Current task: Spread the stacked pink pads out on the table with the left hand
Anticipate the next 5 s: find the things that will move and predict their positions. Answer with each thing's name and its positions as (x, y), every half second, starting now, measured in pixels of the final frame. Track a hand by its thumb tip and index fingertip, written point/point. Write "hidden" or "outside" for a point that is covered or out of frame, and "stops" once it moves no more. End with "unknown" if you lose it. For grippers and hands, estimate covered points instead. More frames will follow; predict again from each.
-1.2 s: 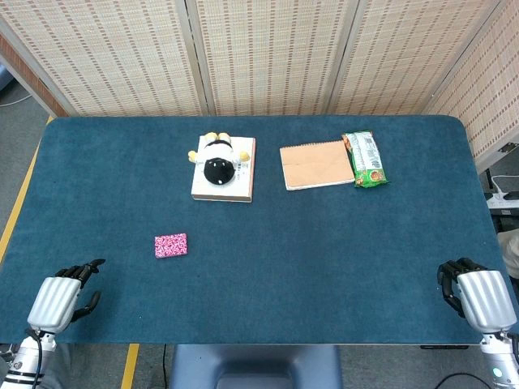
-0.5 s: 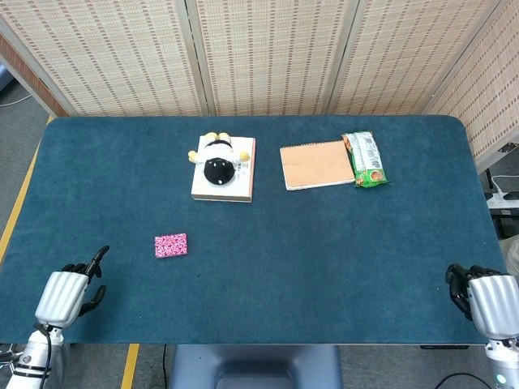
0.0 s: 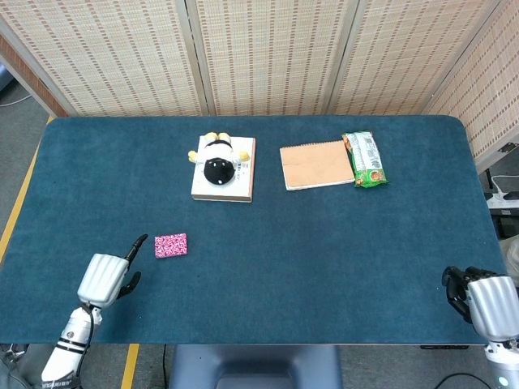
pink patterned pad: (170, 246) (170, 246) (170, 246) (170, 245) (170, 245) (170, 244) (171, 244) (172, 245) (143, 242) (118, 245) (112, 246)
left robot hand: (139, 272)/(147, 235) (159, 270)/(162, 241) (169, 265)/(168, 237) (173, 260)/(169, 232) (175, 258)/(169, 230) (174, 256)/(168, 228) (171, 256)/(167, 228) (170, 256)/(166, 229) (142, 255)/(135, 227) (118, 257)/(111, 229) (112, 259)/(105, 227)

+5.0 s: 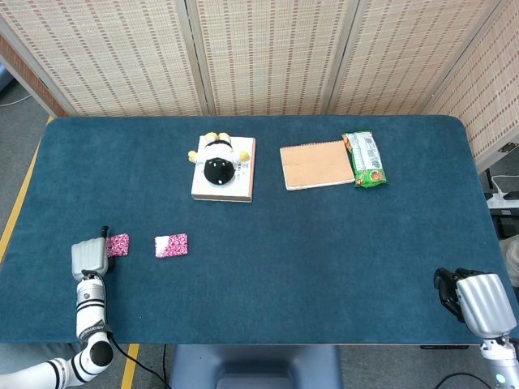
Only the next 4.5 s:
pink patterned pad with white patch: (171, 246) (171, 246) (171, 246) (171, 246) (171, 246) (171, 246) (161, 250) (133, 265) (123, 275) (122, 277)
left robot hand: (112, 259)/(105, 227) (133, 263)/(127, 226) (159, 262)/(156, 227) (166, 258)/(164, 228) (169, 257)/(166, 230) (168, 257)/(165, 230) (157, 262)/(154, 234) (130, 278)/(124, 250) (121, 288)/(115, 259) (122, 290)/(115, 259)

